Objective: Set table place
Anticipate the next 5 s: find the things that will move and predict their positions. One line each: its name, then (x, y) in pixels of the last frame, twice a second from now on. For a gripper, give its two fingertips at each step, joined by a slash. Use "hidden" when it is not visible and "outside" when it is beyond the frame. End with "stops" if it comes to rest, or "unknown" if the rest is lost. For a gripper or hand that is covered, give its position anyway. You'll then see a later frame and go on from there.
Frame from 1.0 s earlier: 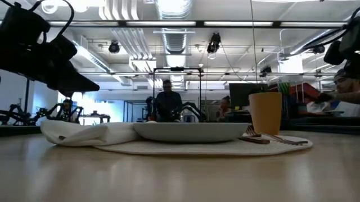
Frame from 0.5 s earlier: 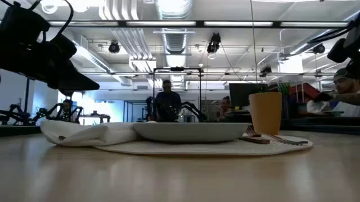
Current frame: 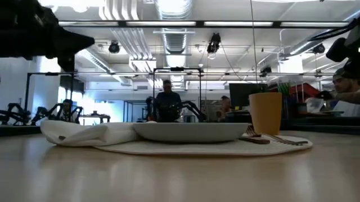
left gripper: (94, 40)/(93, 43) (95, 49)/(93, 52) (96, 58)/(94, 61) (94, 61)/(92, 64) (89, 55)/(87, 58) (81, 40)/(79, 45) (83, 47)/(81, 52) (84, 51)/(82, 56) (84, 56)/(83, 60) (85, 60)/(83, 64) (85, 64)/(83, 68)

